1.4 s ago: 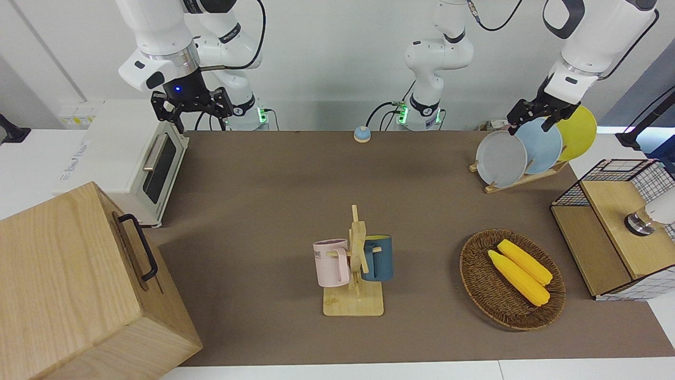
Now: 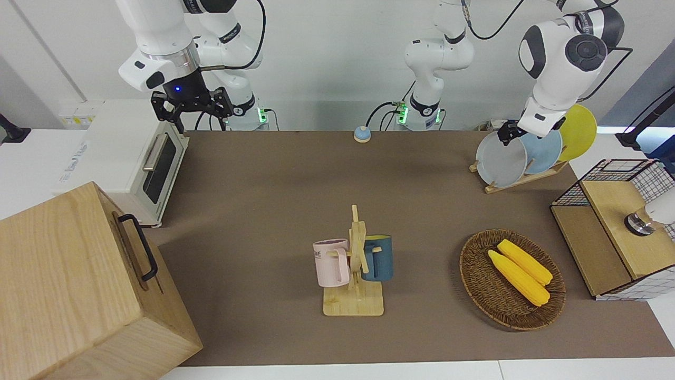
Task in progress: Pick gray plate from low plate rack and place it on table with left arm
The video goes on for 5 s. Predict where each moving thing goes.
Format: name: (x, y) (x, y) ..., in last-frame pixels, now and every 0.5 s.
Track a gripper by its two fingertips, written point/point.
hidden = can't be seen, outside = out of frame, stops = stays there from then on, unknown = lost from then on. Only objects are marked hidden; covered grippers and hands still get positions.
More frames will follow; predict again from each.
gray plate: (501, 158) (501, 158) (501, 158) (502, 158) (506, 156) (489, 157) (465, 160) (445, 168) (435, 169) (429, 175) (426, 178)
robot's left gripper: (506, 143)/(537, 136) (511, 143)/(540, 135) (510, 147)/(528, 142) (515, 146)/(518, 145) (520, 143)/(524, 142) (512, 134)/(516, 133) (481, 146)/(484, 145) (462, 155)/(465, 154) (448, 157)/(450, 156) (443, 158)/(450, 156) (435, 162)/(453, 155)

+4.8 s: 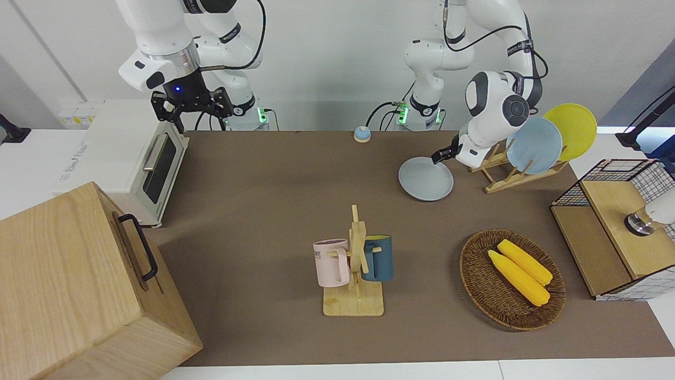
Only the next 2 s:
robot's left gripper: (435, 161)/(452, 156) (440, 163)/(461, 155) (466, 164)/(490, 155) (490, 142)/(518, 134) (503, 115)/(535, 112)

